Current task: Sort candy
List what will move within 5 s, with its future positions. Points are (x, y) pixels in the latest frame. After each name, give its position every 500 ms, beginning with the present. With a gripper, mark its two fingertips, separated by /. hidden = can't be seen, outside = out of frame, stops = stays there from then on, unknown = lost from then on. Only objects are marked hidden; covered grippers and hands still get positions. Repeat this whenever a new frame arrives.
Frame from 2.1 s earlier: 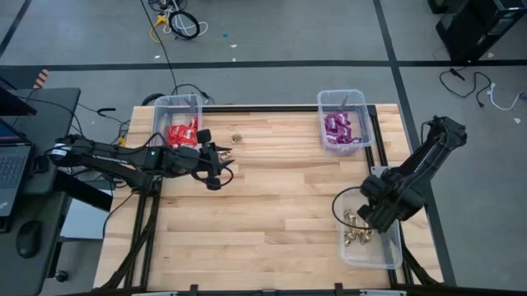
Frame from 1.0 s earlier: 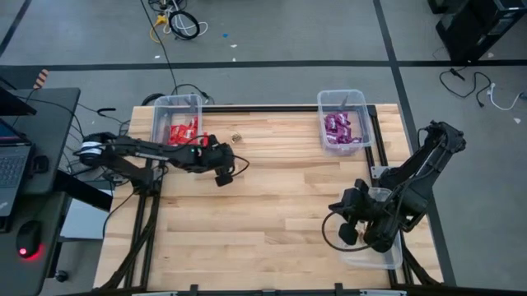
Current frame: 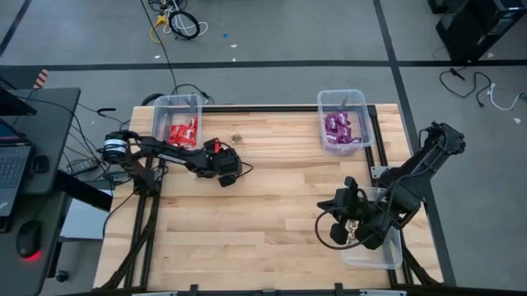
robot's left gripper: (225, 154)/(228, 161) (238, 161)/(240, 169) (232, 136)/(236, 143) (223, 139)/(227, 146) (221, 142)/(224, 148) (225, 158)/(227, 165) (224, 166)/(225, 173) (226, 180)/(224, 188) (231, 177)/(232, 185) stops
robot's right gripper: (318, 205)/(318, 205) (318, 204)/(318, 204) (314, 204)/(314, 204) (309, 204)/(309, 204) (307, 202)/(307, 202) (306, 200)/(306, 200) (306, 200)/(306, 200) (307, 203)/(307, 203) stops

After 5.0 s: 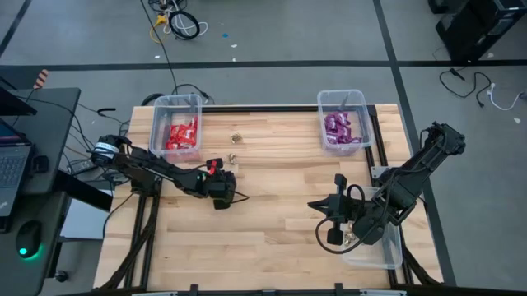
gold-wrapped candy: hidden hidden (239, 176) (242, 202) (242, 220) (241, 220) (246, 215) (248, 213) (247, 214) (257, 208) (273, 199)
robot's left gripper: (229, 177)/(230, 184) (230, 180)/(230, 181) (237, 179)/(237, 179) (251, 196)/(251, 196) (238, 220)/(238, 220) (235, 222)/(235, 222) (245, 212)/(245, 212) (243, 212)/(243, 212) (243, 212)/(243, 212) (244, 212)/(244, 213) (248, 205)/(243, 213)
robot's right gripper: (309, 205)/(309, 205) (309, 204)/(309, 204) (308, 202)/(308, 202) (294, 196)/(294, 196) (262, 212)/(262, 207) (252, 221)/(250, 211) (250, 215)/(248, 205) (250, 215)/(248, 205) (250, 213)/(248, 209) (249, 211)/(249, 211) (249, 209)/(249, 209)

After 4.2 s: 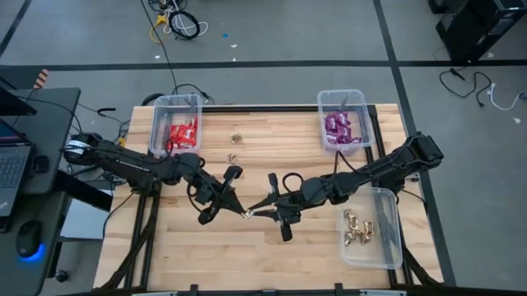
gold-wrapped candy: (247, 214) (263, 205) (279, 196) (296, 187) (342, 182) hidden (353, 228) (354, 227) (355, 227) (357, 228) (360, 229)
robot's left gripper: (244, 213)/(244, 213) (246, 210)/(244, 213) (249, 196)/(245, 204) (244, 166)/(243, 175) (243, 167)/(243, 176) (243, 167)/(243, 176) (243, 168)/(243, 176) (243, 168)/(243, 176) (243, 169)/(242, 177) (241, 163)/(241, 172) (233, 163)/(234, 171)
robot's right gripper: (250, 213)/(249, 210) (249, 211)/(249, 211) (257, 204)/(257, 204) (300, 189)/(300, 189) (354, 189)/(354, 189) (368, 210)/(368, 210) (373, 224)/(373, 224) (375, 226)/(376, 225) (374, 226)/(375, 224) (378, 234)/(378, 233) (323, 208)/(323, 208)

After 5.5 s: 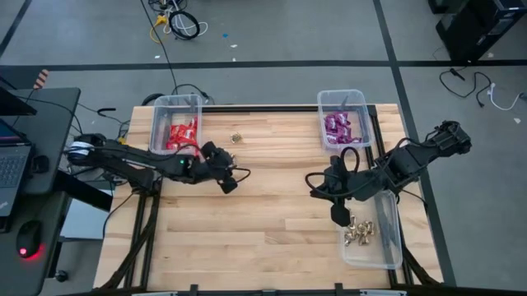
robot's left gripper: (233, 159)/(237, 165) (234, 160)/(238, 166) (231, 157)/(236, 162) (229, 157)/(233, 162) (230, 159)/(232, 161) (239, 166)/(240, 167) (230, 156)/(230, 156) (232, 164)/(233, 165) (244, 164)/(244, 165) (236, 152)/(238, 158) (244, 161)/(240, 168)

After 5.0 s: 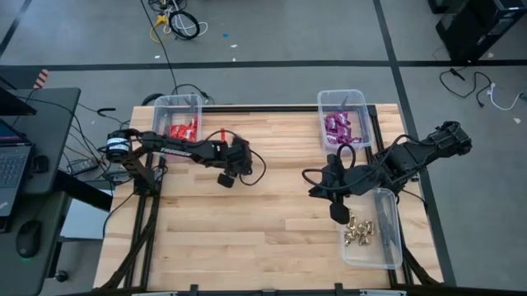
robot's left gripper: (244, 161)/(240, 168) (246, 157)/(243, 165) (245, 158)/(242, 165) (244, 157)/(242, 162) (243, 160)/(243, 160) (254, 157)/(254, 157) (266, 145)/(266, 145) (264, 153)/(264, 153) stops
robot's right gripper: (310, 195)/(310, 194) (310, 196)/(310, 194) (310, 196)/(310, 194) (310, 196)/(310, 194) (310, 196)/(310, 194) (307, 188)/(307, 186) (293, 171)/(294, 169) (275, 169)/(276, 168) (261, 163)/(267, 155) (258, 160)/(263, 151) (259, 157)/(262, 152)

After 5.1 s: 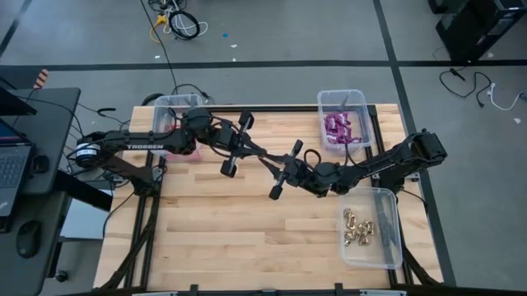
gold-wrapped candy: hidden hidden (274, 156) (305, 167) (343, 194) (361, 191) (358, 204) (359, 214) (360, 223) (360, 227) (360, 229)
gold-wrapped candy: hidden hidden (271, 156) (302, 168) (342, 198) (361, 195) (357, 206) (357, 216) (357, 225) (357, 229) (357, 230)
robot's left gripper: (265, 152)/(265, 152) (266, 152)/(265, 154) (264, 142)/(259, 157) (253, 140)/(248, 155) (253, 146)/(247, 160) (253, 151)/(247, 165) stops
robot's right gripper: (260, 156)/(261, 153) (260, 155)/(260, 155) (265, 157)/(265, 157) (300, 172)/(300, 172) (344, 203)/(344, 203) (365, 199)/(365, 199) (363, 209)/(363, 209) (370, 223)/(370, 223) stops

